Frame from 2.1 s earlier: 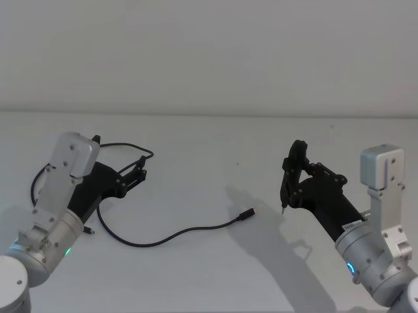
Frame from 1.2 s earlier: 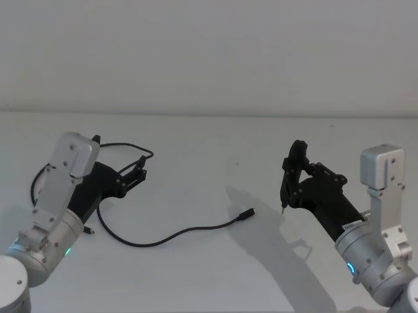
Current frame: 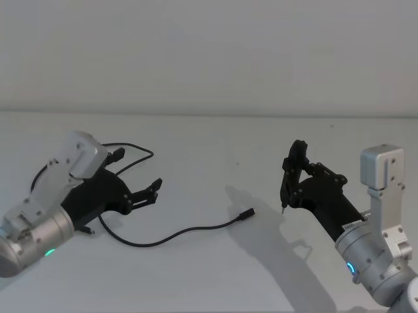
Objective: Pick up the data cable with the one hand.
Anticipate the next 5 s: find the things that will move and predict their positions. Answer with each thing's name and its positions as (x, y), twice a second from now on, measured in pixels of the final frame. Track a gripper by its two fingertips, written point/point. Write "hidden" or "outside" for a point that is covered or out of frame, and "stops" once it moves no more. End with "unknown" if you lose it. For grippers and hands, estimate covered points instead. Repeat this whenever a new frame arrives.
robot's left gripper: (125, 148)/(160, 178) (117, 157)/(144, 192) (129, 162)/(151, 201) (146, 179)/(165, 218) (159, 190)/(177, 227) (168, 197)/(187, 233) (173, 199)/(193, 234) (175, 201)/(195, 234) (177, 202)/(197, 234) (181, 206)/(196, 230) (182, 207)/(195, 228)

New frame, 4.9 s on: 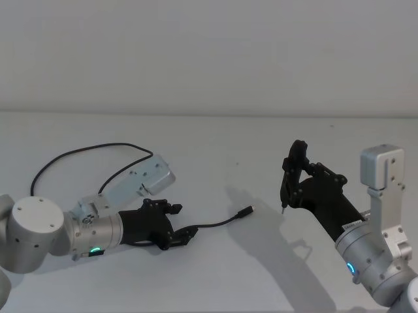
black data cable: (123, 192) (123, 192) (122, 191) (119, 190) (118, 188) (120, 183) (123, 178) stops
black voltage tester pen: (292, 173) (292, 173) (292, 173) (292, 173) (292, 173) (296, 165) (310, 143) (323, 122) (321, 115) (315, 122) (314, 127)
robot's left gripper: (181, 207)/(195, 228) (182, 209)/(194, 227) (183, 210)/(192, 225) (184, 214)/(189, 221) (185, 216)/(186, 219) (188, 211)/(190, 213) (193, 199)/(194, 202) (194, 192)/(194, 196) stops
robot's right gripper: (286, 158)/(298, 154) (286, 158)/(298, 154) (286, 158)/(298, 154) (286, 158)/(298, 154) (286, 158)/(298, 154) (290, 153)/(302, 149) (309, 127)/(321, 126) (326, 103)/(337, 104) (326, 97)/(336, 99) (320, 102)/(329, 105) (319, 107)/(328, 110)

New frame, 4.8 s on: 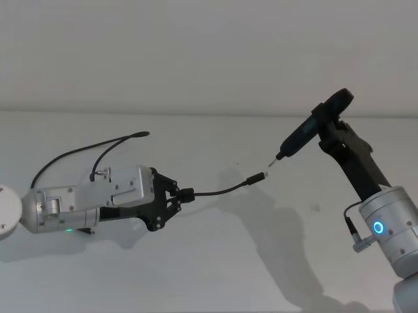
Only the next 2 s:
robot's right gripper: (320, 104)/(329, 107) (318, 109)/(327, 113) (315, 112)/(324, 116) stops

